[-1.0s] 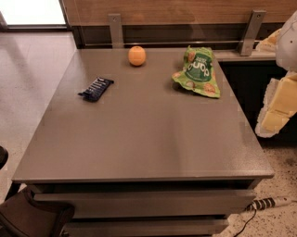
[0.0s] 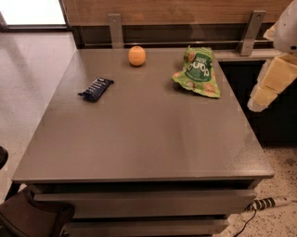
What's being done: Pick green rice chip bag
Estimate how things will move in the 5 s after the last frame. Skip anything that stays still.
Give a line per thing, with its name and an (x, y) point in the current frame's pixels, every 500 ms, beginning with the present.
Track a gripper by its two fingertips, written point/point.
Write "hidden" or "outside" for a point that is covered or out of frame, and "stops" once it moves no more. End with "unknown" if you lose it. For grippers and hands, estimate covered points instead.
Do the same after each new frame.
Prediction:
robot gripper: (253, 108)/(265, 36) (237, 82)/(274, 31) (220, 61)/(270, 32) (205, 43)/(262, 35) (200, 38)/(255, 38) (192, 40)/(247, 43) (177, 51)/(230, 52) (168, 60)/(221, 59) (168, 62)/(220, 59) (172, 63)/(220, 61) (175, 69)/(215, 66)

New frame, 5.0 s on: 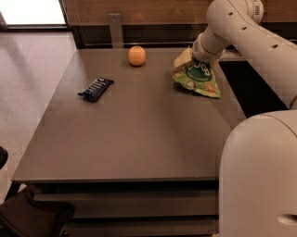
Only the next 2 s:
robot gripper: (175, 69)/(215, 66) (180, 69)/(212, 68) (181, 69)/(210, 68) (182, 66)/(211, 65) (183, 64)/(211, 62)

